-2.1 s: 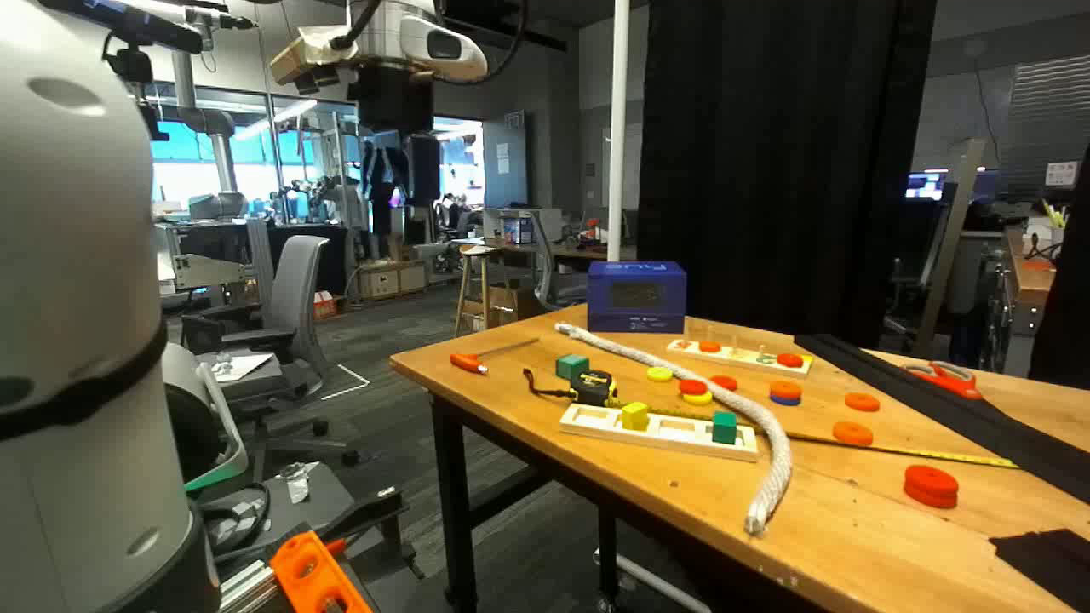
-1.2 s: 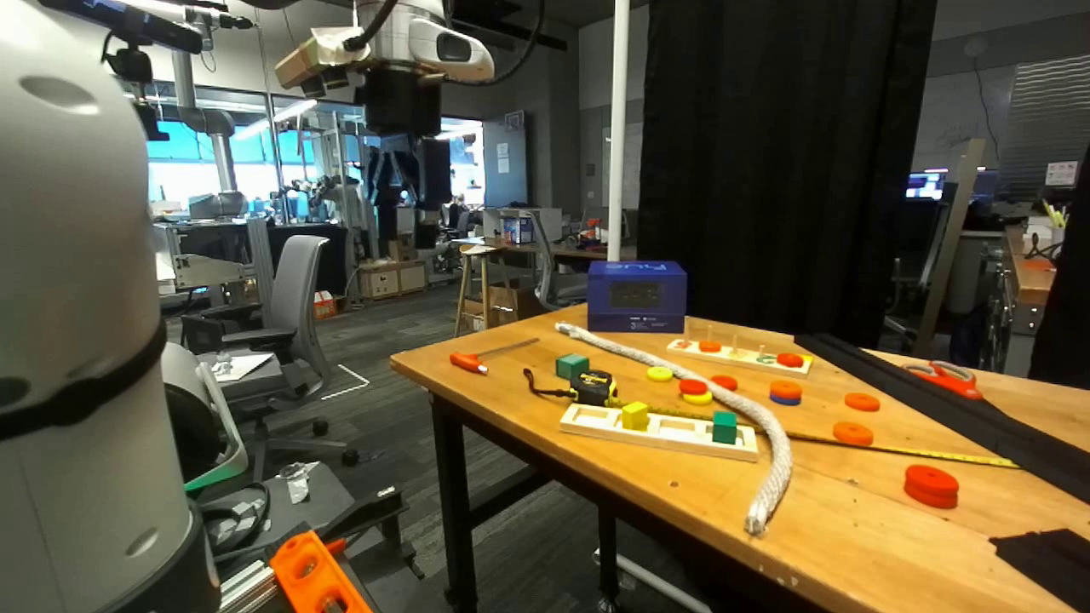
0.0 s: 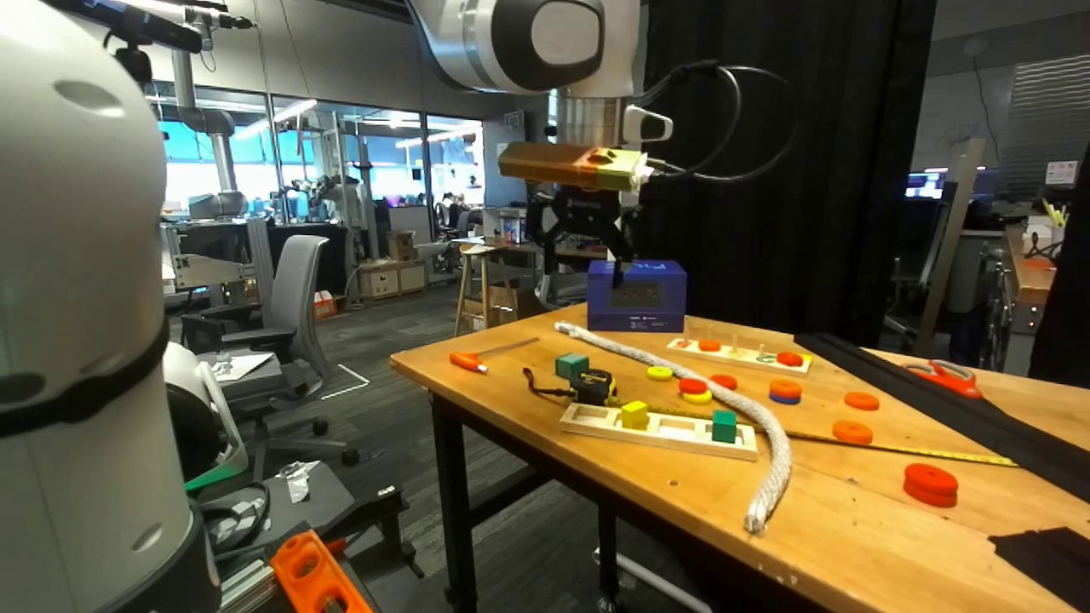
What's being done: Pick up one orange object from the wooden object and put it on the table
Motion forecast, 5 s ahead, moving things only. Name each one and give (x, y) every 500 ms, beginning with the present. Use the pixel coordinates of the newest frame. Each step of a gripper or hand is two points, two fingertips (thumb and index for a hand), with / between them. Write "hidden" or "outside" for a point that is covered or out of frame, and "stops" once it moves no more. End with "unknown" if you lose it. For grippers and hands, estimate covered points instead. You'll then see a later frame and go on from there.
human hand: outside outside outside outside (122, 250)/(116, 261) (131, 255)/(123, 266) (146, 254)/(134, 266) (157, 254)/(143, 265) (159, 250)/(144, 262) stops
gripper: (616, 287)/(553, 274) (655, 311)/(595, 302) (721, 319)/(661, 319) (769, 345)/(713, 355) (789, 361)/(739, 375) (798, 351)/(752, 367) (809, 360)/(765, 377) (821, 356)/(778, 373) (829, 359)/(786, 375) (833, 360)/(788, 374) (827, 356)/(783, 367)

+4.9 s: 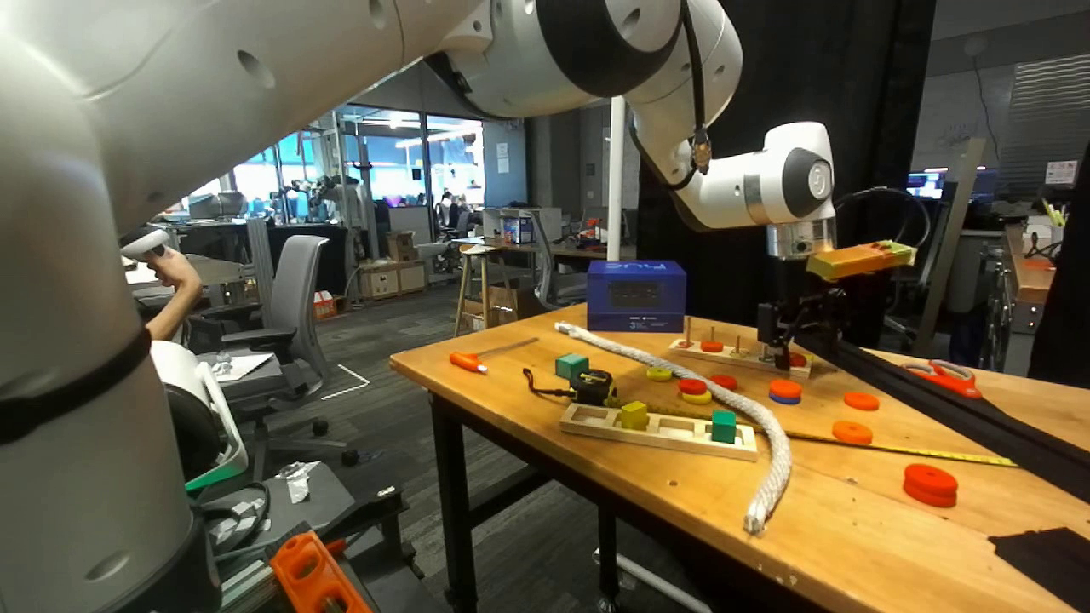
red-orange disc: (794, 359) (793, 359) (790, 361) (790, 360) (807, 353) (824, 345) (839, 353) (845, 365) (843, 374) (840, 383) (840, 385)
human hand: (162, 245)/(145, 257) (162, 246)/(145, 257) (165, 249)/(147, 261) (160, 240)/(143, 254) (155, 245)/(137, 258) (150, 249)/(131, 263) (147, 261)/(128, 273) (141, 264)/(122, 276) (131, 253)/(114, 266) (120, 242)/(106, 256) outside
gripper: (831, 358)/(786, 370) (818, 350)/(772, 359) (803, 361)/(777, 364) (801, 363)/(780, 365) (802, 348)/(781, 351) (829, 340)/(807, 344) (858, 352)/(834, 354) (859, 368)/(834, 370) (859, 375)/(830, 375) (873, 371)/(816, 371) (860, 292)/(798, 294)

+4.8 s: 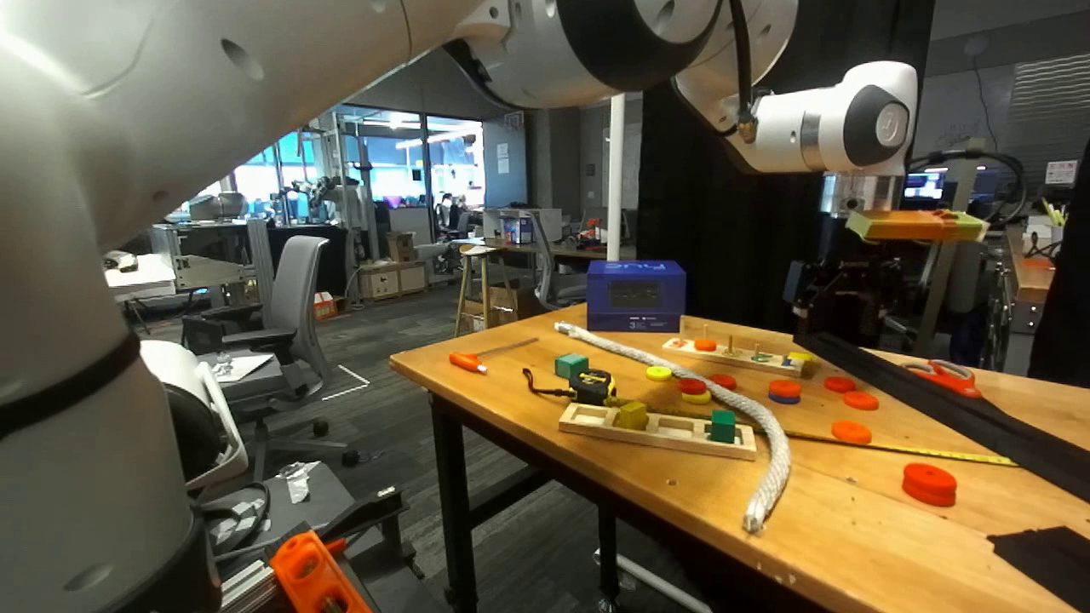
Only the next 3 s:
gripper: (868, 338)/(809, 338) (845, 234)/(777, 237) (845, 155)/(767, 164) (869, 89)/(783, 109) (833, 96)/(750, 116) (660, 109)/(582, 122) (573, 136)/(492, 138)

